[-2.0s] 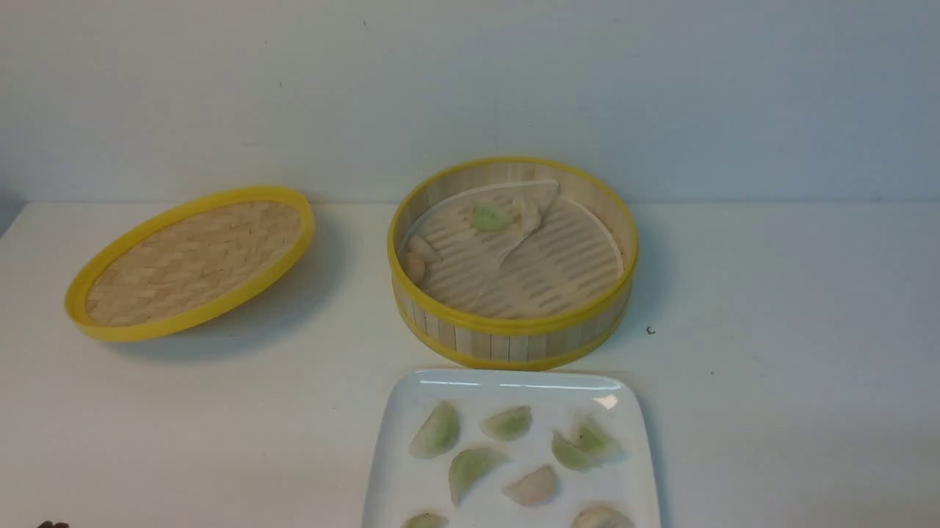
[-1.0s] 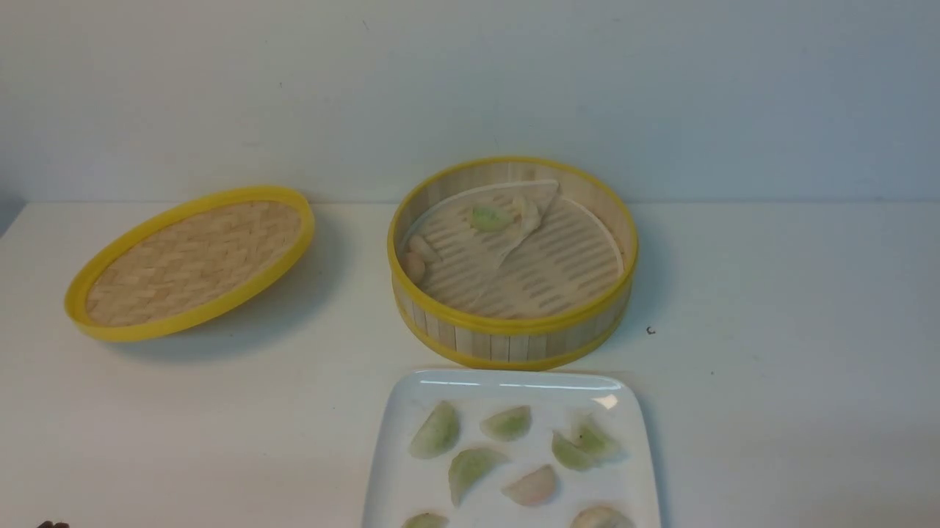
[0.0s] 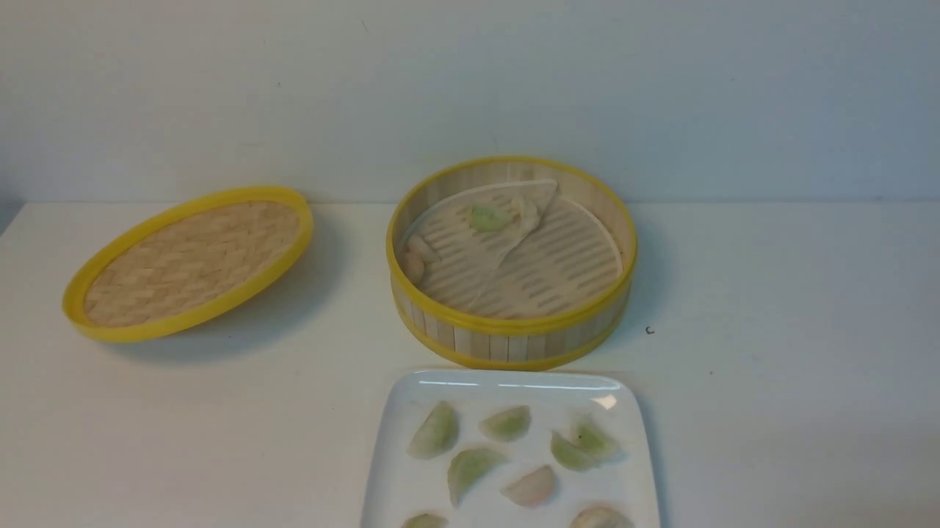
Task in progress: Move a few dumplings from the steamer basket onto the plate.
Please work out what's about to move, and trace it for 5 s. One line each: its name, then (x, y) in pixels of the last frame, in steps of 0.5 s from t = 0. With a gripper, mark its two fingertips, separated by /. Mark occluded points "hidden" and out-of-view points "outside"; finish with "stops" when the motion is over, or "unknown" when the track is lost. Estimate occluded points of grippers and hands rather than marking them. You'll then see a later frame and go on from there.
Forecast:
robot's left gripper: outside outside (300, 236)/(300, 236) (431, 210)/(431, 210) (424, 216)/(450, 231) (415, 232)/(441, 252) (430, 238)/(441, 250) (472, 219)/(472, 219) (434, 216)/(447, 220) (424, 232)/(455, 238) (417, 231)/(447, 238)

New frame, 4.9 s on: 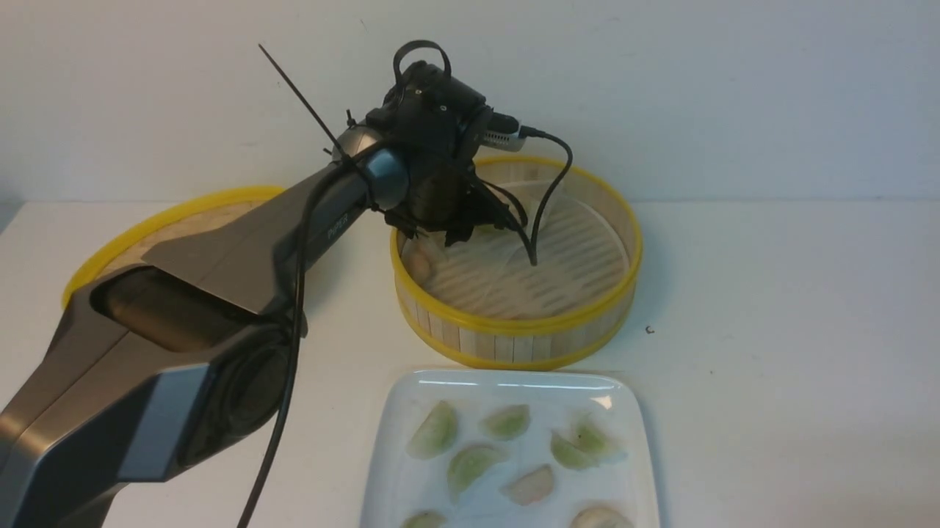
pale white dumpling: (430, 245) (432, 249) (435, 203) (459, 151) (463, 287) (470, 399) (474, 403) stops
robot's left gripper: (415, 227)/(446, 234) (418, 244)/(448, 250) (420, 228)/(440, 233) (448, 110)/(471, 115) (447, 312)/(471, 322) (476, 379)/(497, 391) (468, 374)/(486, 389) (457, 355)/(486, 375) (383, 157)/(383, 157) (261, 244)/(261, 244) (128, 280)/(128, 280)

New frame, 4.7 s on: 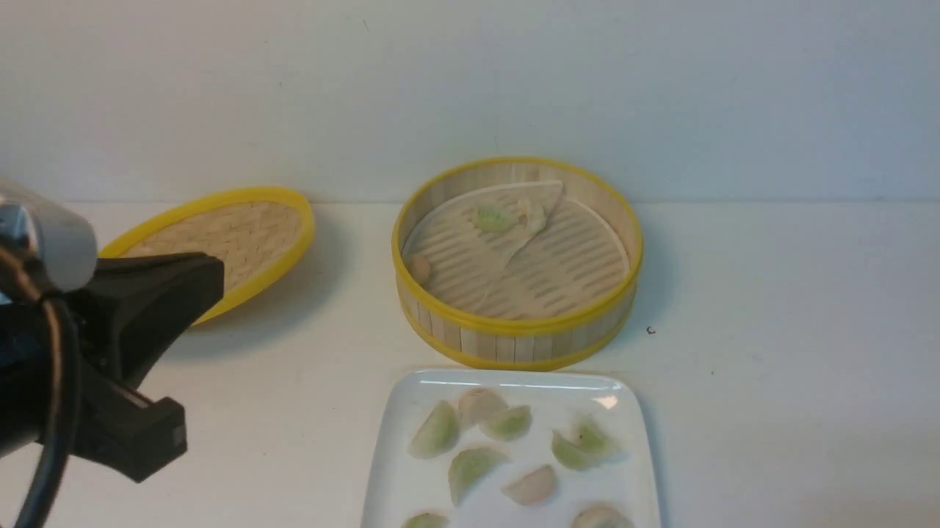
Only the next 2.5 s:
robot's left gripper: (217, 280)/(217, 280) (41, 314)/(41, 314) (35, 494)/(35, 494) outside stops

